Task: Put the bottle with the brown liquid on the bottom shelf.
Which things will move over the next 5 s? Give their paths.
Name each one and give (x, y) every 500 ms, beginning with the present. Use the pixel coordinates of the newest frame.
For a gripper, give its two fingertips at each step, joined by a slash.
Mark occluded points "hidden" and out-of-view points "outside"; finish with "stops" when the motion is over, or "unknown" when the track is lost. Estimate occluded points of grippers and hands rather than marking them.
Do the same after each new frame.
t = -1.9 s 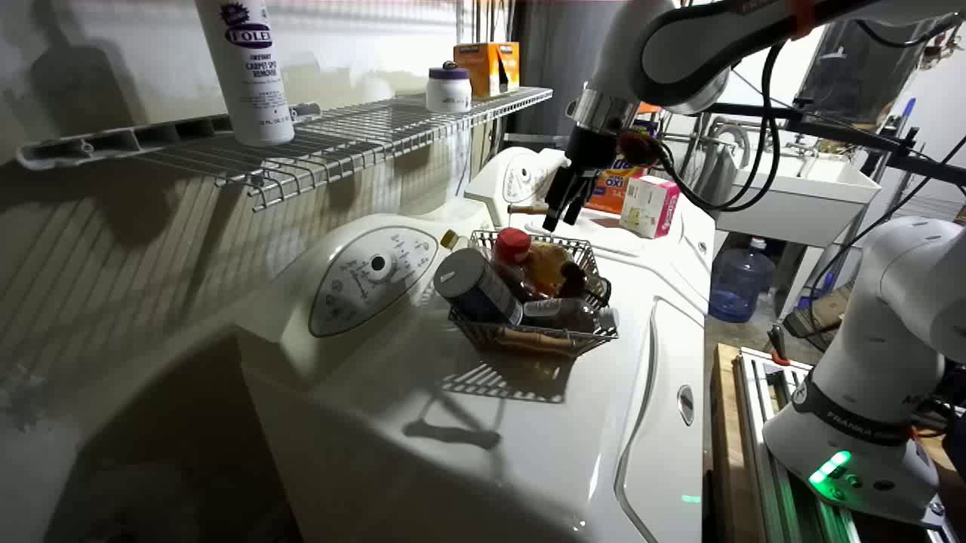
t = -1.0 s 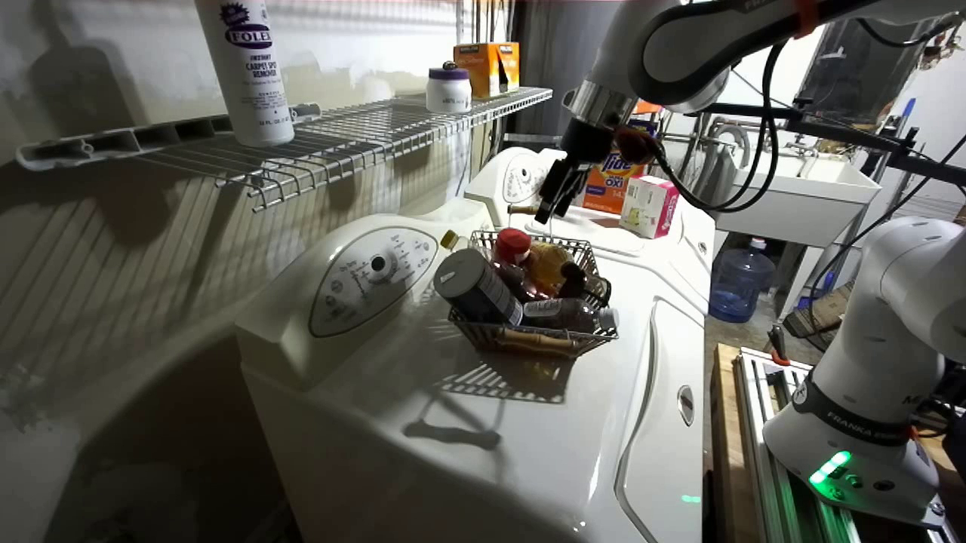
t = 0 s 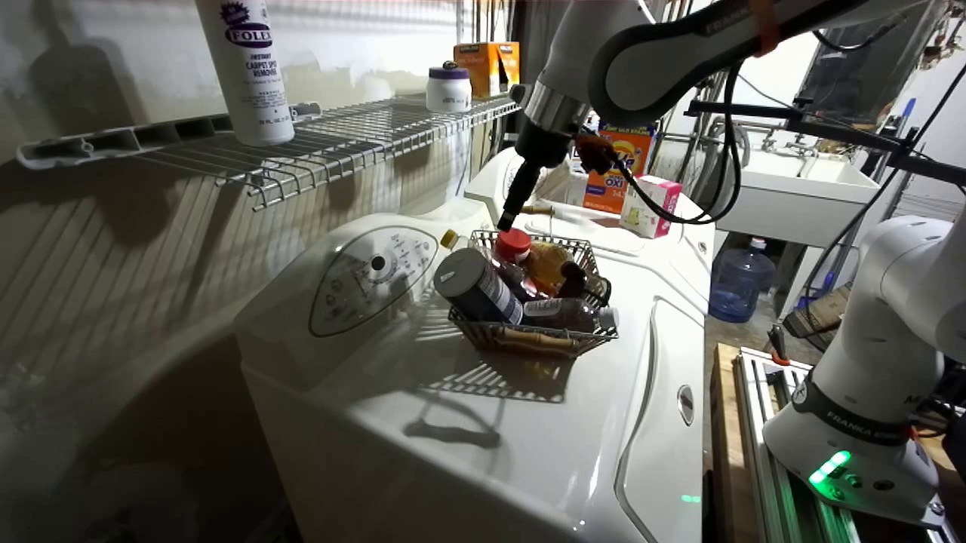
clear bottle with brown liquid: (527, 268) (527, 268) (527, 268) (527, 268) (527, 268) (513, 261) (498, 244) (495, 220) (496, 193) (497, 165) (481, 118)
red container: (513, 261) (513, 261) (513, 261) (513, 261) (513, 261) (509, 259) (503, 254) (497, 251) stops
gripper: (512, 210)/(503, 229) (491, 218)/(481, 239) (479, 229)/(469, 250) (473, 239)/(463, 259) (467, 250)/(461, 260) (468, 237)/(462, 246) (476, 198)/(468, 206) (487, 177)/(479, 183) (497, 141)/(488, 144) (504, 120)/(495, 122) (501, 54)/(493, 52)

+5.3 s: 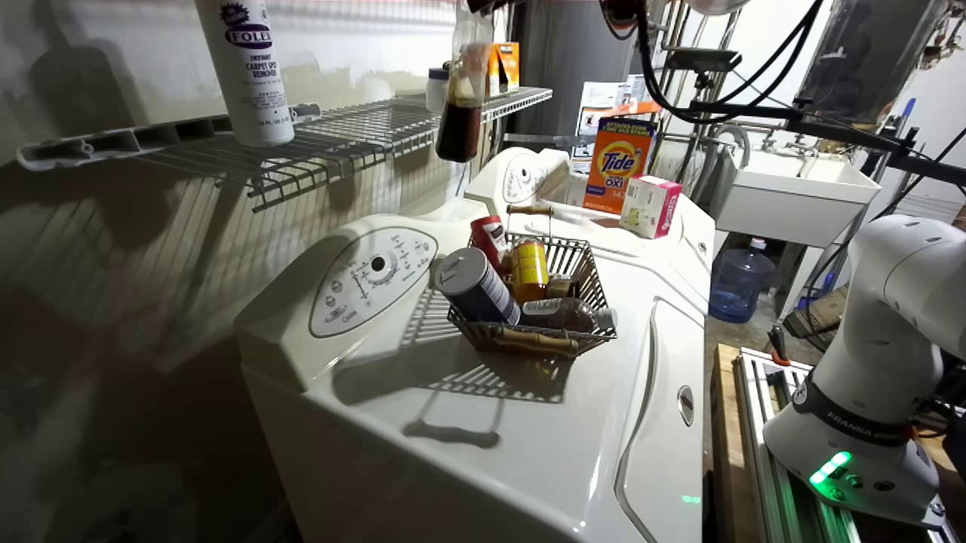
clear bottle with brown liquid: (466, 81) (407, 55) (373, 35) (351, 44) (347, 48) (351, 58) stops
gripper: (479, 7)/(470, 3) outside outside outside outside outside outside outside outside outside (496, 2)/outside

